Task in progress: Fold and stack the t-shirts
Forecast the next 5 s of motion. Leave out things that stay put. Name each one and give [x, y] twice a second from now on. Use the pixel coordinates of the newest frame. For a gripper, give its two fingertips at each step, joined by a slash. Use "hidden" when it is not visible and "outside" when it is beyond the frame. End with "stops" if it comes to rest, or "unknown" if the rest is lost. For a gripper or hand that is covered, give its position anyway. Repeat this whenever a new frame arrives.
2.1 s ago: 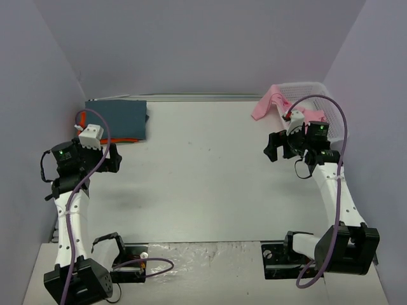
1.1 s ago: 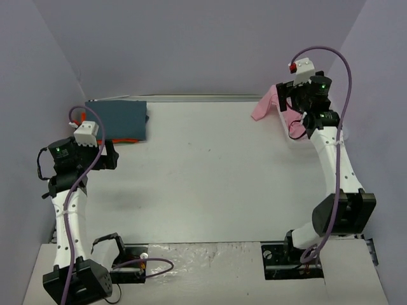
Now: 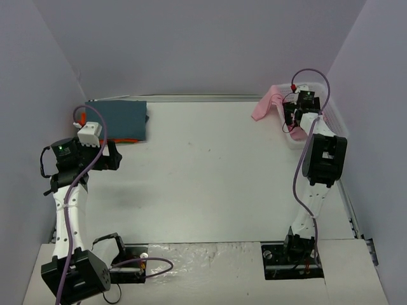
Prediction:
pink t-shirt: [291, 114] [291, 113] [289, 111] [287, 110] [269, 123] [235, 149] [213, 167] stops
robot's left gripper: [97, 154]/[120, 155] [96, 155]/[119, 157] [95, 156]/[119, 158] [95, 156]/[118, 158] [95, 155]/[118, 158] [96, 154]/[119, 157] [101, 155]/[123, 159] [126, 156]/[145, 164] [153, 138]/[169, 151] [150, 169]/[162, 182] [143, 173]/[153, 186]
robot's right gripper: [292, 121]/[313, 117] [295, 122]/[298, 122] [296, 123]/[298, 122] [304, 96]/[306, 96] [261, 89]/[264, 88] [238, 114]/[256, 99] [238, 131]/[255, 115] [233, 167]/[244, 155] [260, 168]/[274, 158] [261, 167]/[276, 157] [259, 169]/[273, 159]

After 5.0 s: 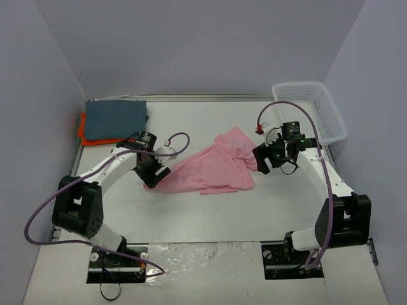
pink t-shirt: [213, 167] [213, 167] [213, 167] [212, 166] [211, 166] [210, 165] [203, 153] [198, 141] [197, 139] [195, 135] [201, 152]
robot's left gripper: [142, 173]/[154, 186] [146, 176]/[153, 185] [149, 181]/[150, 182] [151, 171]/[152, 173] [146, 165]/[148, 166] [145, 168]/[146, 169] [126, 138]/[128, 139] [114, 130]/[116, 131] [113, 123]/[115, 124] [110, 103]/[113, 104] [125, 170]/[127, 172]
robot's right gripper: [258, 169]/[273, 159] [258, 170]/[273, 160] [258, 172]/[272, 161] [256, 166]/[270, 156] [242, 151]/[254, 142] [243, 151]/[244, 150] [247, 131]/[248, 131] [257, 118]/[259, 117] [262, 108]/[263, 107] [263, 90]/[265, 89] [261, 170]/[274, 154]

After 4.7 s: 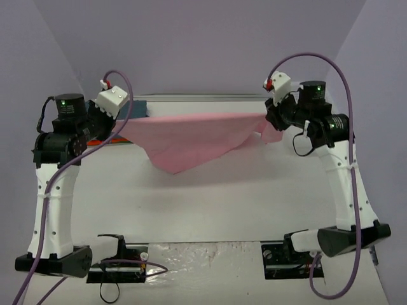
pink t-shirt: [194, 137] [205, 162] [207, 163] [207, 163] [207, 163] [207, 163] [206, 162] [207, 144] [207, 129] [210, 148] [211, 175]
robot's left gripper: [112, 123]/[114, 124] [135, 180]/[136, 182] [142, 181]/[143, 182] [143, 181]/[144, 182] [142, 180]/[143, 181] [141, 179]/[142, 181] [139, 179]/[140, 180] [136, 151]/[137, 152] [127, 104]/[129, 105] [120, 154]/[122, 156] [125, 127]/[126, 128]
robot's right gripper: [266, 118]/[270, 114] [259, 178]/[270, 165] [246, 176]/[252, 167] [227, 174]/[231, 166] [218, 166]/[222, 160] [215, 167]/[218, 161] [219, 163]/[220, 162] [259, 114]/[260, 113] [272, 88]/[273, 87] [290, 125]/[292, 123] [279, 91]/[281, 90]

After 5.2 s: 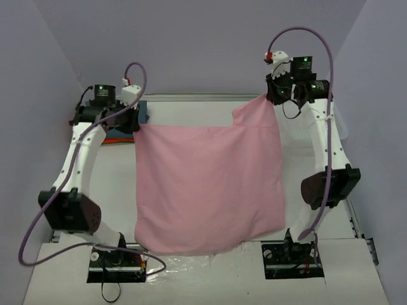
pink t-shirt: [210, 182] [213, 108] [224, 119] [212, 134] [211, 137] stops
robot's left gripper: [137, 128]/[138, 129] [144, 87]/[146, 88] [134, 156]/[140, 161] [129, 160]/[143, 183] [148, 162]/[149, 163] [147, 176]/[150, 180] [142, 182]/[146, 188] [143, 178]/[146, 182] [143, 178]/[148, 183] [146, 177]/[147, 178] [146, 180]/[147, 181]
robot's right gripper: [267, 98]/[268, 97] [276, 65]/[277, 64] [290, 130]/[293, 129] [285, 146]/[303, 137] [266, 146]/[267, 146] [262, 159]/[269, 153] [261, 162]/[269, 156] [261, 163]/[269, 156] [261, 163]/[269, 156] [260, 164]/[268, 158] [263, 172]/[273, 163]

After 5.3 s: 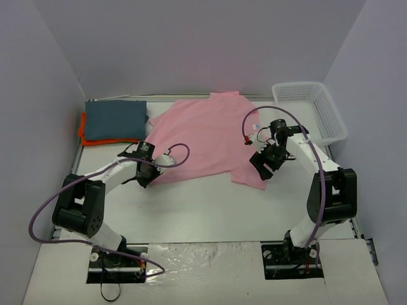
pink t-shirt: [211, 139] [211, 139] [211, 139] [211, 139] [211, 138] [212, 142] [212, 150] [211, 153] [210, 151] stops
robot's left gripper: [146, 182]/[147, 184] [147, 180]/[148, 181] [147, 180]/[148, 182] [147, 180]/[148, 181] [147, 176]/[148, 178] [144, 174]/[145, 175] [141, 188]/[142, 189] [141, 186]/[142, 188] [144, 172]/[145, 174] [141, 167]/[142, 168] [139, 162]/[144, 170]
robot's right gripper: [262, 179]/[270, 168] [261, 196]/[266, 186] [262, 195]/[266, 187] [264, 190]/[266, 187] [261, 187]/[262, 186] [270, 188]/[271, 187] [274, 195]/[274, 193] [272, 180]/[272, 179] [264, 159]/[265, 158] [257, 151]/[258, 150] [255, 152]/[258, 148]

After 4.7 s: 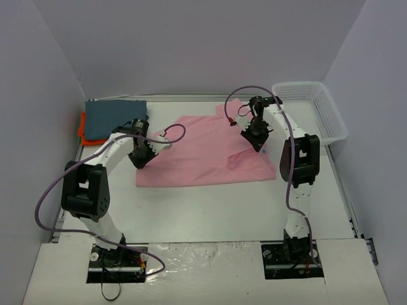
robot's left gripper: [141, 167]/[142, 168] [137, 158]/[144, 167] [128, 134]/[140, 145] [144, 123]/[151, 130] [150, 126]/[157, 131] [151, 136]/[155, 138] [151, 139]/[154, 141] [152, 139]/[153, 140] [148, 129]/[149, 129] [150, 118]/[151, 119] [149, 132]/[150, 134]
robot's right gripper: [257, 152]/[258, 151] [255, 151]/[259, 145] [257, 132]/[263, 127] [255, 146]/[259, 143] [256, 149]/[260, 145] [258, 151]/[261, 147] [259, 151]/[262, 147] [259, 151]/[262, 147] [259, 149]/[263, 146] [256, 124]/[263, 119] [243, 114]/[251, 110]

